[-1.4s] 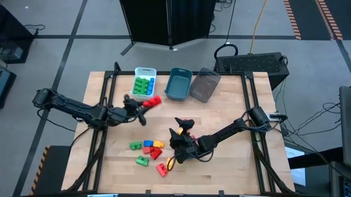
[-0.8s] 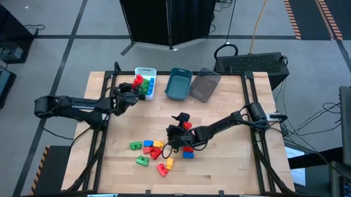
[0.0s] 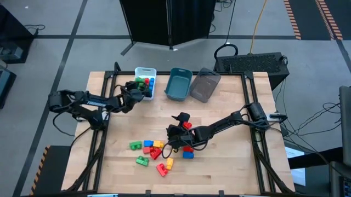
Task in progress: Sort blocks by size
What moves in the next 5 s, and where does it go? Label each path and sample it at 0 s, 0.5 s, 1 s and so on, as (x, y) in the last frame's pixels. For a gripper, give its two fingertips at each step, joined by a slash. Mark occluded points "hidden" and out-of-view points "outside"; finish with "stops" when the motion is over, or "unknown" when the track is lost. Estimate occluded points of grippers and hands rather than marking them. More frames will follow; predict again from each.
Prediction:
robot's left gripper: (140, 82)/(145, 83) (142, 83)/(147, 84) (146, 92)/(149, 96) (148, 100)/(151, 105) (149, 101)/(151, 106) (149, 102)/(151, 107) (149, 103)/(152, 107) (151, 110)/(152, 115) (148, 129)/(148, 135) (136, 141)/(137, 146) (132, 140)/(133, 145)
robot's right gripper: (167, 127)/(172, 116) (169, 128)/(174, 116) (171, 131)/(176, 119) (176, 132)/(179, 121) (180, 124)/(183, 114) (183, 126)/(186, 117) (188, 130)/(190, 121) (189, 130)/(190, 121) (188, 122)/(190, 113) (188, 117)/(191, 108) (188, 116)/(190, 107)

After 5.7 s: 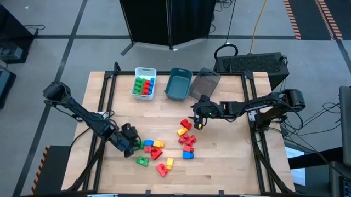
small green block: (138, 145) (146, 123) (158, 103) (162, 101) (162, 100) (163, 100) (163, 100) (164, 100) (165, 104) (165, 108) (169, 114)
robot's left gripper: (137, 142)/(137, 142) (144, 127)/(144, 128) (151, 114)/(151, 115) (153, 101)/(158, 108) (159, 97)/(166, 103) (157, 96)/(165, 100) (157, 100)/(165, 104) (161, 101)/(165, 103) (162, 104)/(166, 107) (161, 109)/(164, 112) (167, 113)/(169, 116)
robot's right gripper: (188, 116)/(190, 107) (182, 119)/(183, 110) (181, 117)/(182, 107) (181, 115)/(182, 105) (184, 115)/(185, 105) (186, 116)/(187, 106) (186, 115)/(187, 106) (185, 116)/(187, 106) (186, 116)/(187, 106) (184, 115)/(185, 105) (180, 122)/(178, 112)

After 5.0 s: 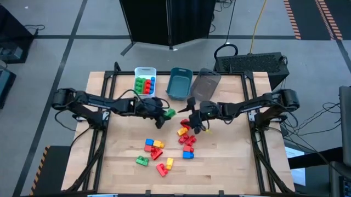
small green block: (169, 114) (172, 117) (172, 115) (172, 113) (176, 99) (178, 84) (177, 89) stops
robot's left gripper: (167, 113)/(169, 116) (169, 115)/(171, 119) (169, 113)/(170, 116) (169, 111)/(171, 115) (166, 102)/(169, 108) (162, 99)/(166, 106) (157, 109)/(160, 117) (149, 123)/(152, 132) (139, 146)/(139, 156) (142, 152)/(139, 163) (142, 155)/(140, 163)
robot's right gripper: (180, 122)/(178, 112) (174, 119)/(172, 110) (172, 118)/(171, 112) (172, 115)/(171, 111) (174, 103)/(174, 99) (177, 87)/(179, 81) (177, 88)/(180, 80) (175, 97)/(177, 89) (170, 110)/(171, 101) (168, 118)/(169, 109) (168, 124)/(169, 115)

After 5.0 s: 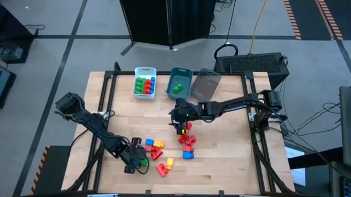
small green block: (143, 161) (146, 159) (154, 150) (164, 140) (167, 136) (168, 136) (168, 136) (168, 129) (171, 109) (176, 91) (180, 86)
robot's left gripper: (142, 155)/(140, 163) (145, 155)/(144, 159) (152, 149)/(153, 153) (163, 138)/(163, 143) (166, 133)/(166, 137) (167, 134)/(167, 138) (167, 132)/(167, 138) (165, 130)/(165, 135) (158, 113)/(159, 122) (153, 104)/(156, 113) (153, 91)/(157, 99)
robot's right gripper: (168, 123)/(169, 114) (170, 131)/(169, 121) (172, 144)/(168, 135) (171, 145)/(166, 138) (168, 140)/(164, 133) (168, 138)/(165, 133) (168, 137)/(165, 133) (167, 132)/(165, 128) (170, 113)/(169, 109) (175, 91)/(175, 86) (178, 84)/(179, 79)

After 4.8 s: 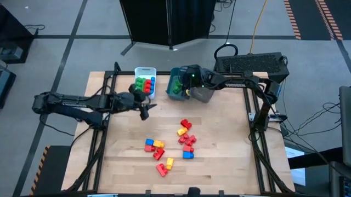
small green block: (179, 84) (183, 89) stops
translucent gray container: (206, 85) (206, 85) (206, 85) (207, 88) (207, 88) (207, 88) (207, 88) (210, 87) (216, 85) stops
robot's left gripper: (151, 95)/(155, 103) (156, 86)/(159, 94) (158, 86)/(162, 93) (159, 87)/(163, 94) (159, 87)/(163, 94) (159, 87)/(163, 94) (159, 87)/(163, 94) (159, 87)/(163, 94) (160, 86)/(164, 93) (152, 101)/(154, 108) (166, 109)/(166, 118)
robot's right gripper: (177, 86)/(178, 81) (183, 76)/(186, 70) (193, 72)/(196, 67) (195, 77)/(198, 72) (210, 84)/(213, 80) (214, 81)/(217, 77) (215, 82)/(219, 78) (214, 81)/(217, 77) (213, 73)/(215, 69) (204, 77)/(206, 74) (195, 96)/(197, 91)

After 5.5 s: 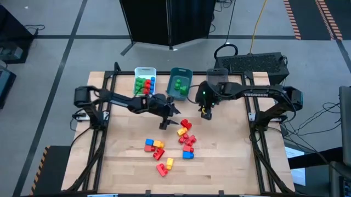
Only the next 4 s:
robot's left gripper: (180, 114)/(178, 122) (186, 118)/(183, 126) (186, 119)/(183, 126) (185, 119)/(184, 122) (184, 117)/(184, 117) (183, 113)/(183, 117) (182, 120)/(181, 126) (178, 119)/(178, 125) (170, 108)/(171, 114)
robot's right gripper: (198, 110)/(199, 106) (201, 114)/(202, 110) (198, 118)/(199, 113) (195, 117)/(196, 112) (193, 117)/(194, 113) (194, 119)/(194, 114) (189, 123)/(186, 115) (188, 127)/(184, 120) (188, 126)/(186, 121)

